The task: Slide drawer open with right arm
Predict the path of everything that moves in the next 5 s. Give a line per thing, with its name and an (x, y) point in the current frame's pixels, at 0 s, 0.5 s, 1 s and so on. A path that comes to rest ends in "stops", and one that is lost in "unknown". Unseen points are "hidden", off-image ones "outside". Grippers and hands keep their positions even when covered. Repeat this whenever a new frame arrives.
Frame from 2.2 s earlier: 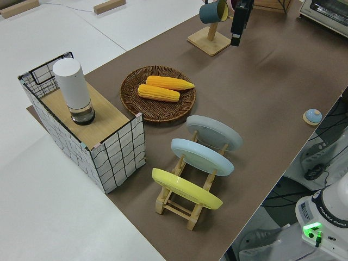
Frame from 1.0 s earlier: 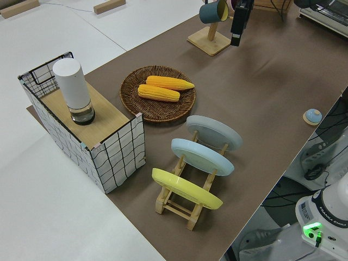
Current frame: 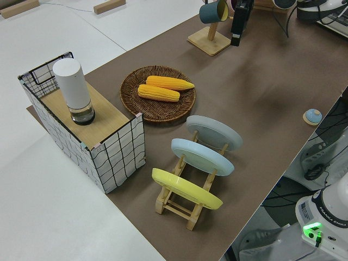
wooden drawer: (271, 1) (275, 2) (279, 3) (281, 3) stops

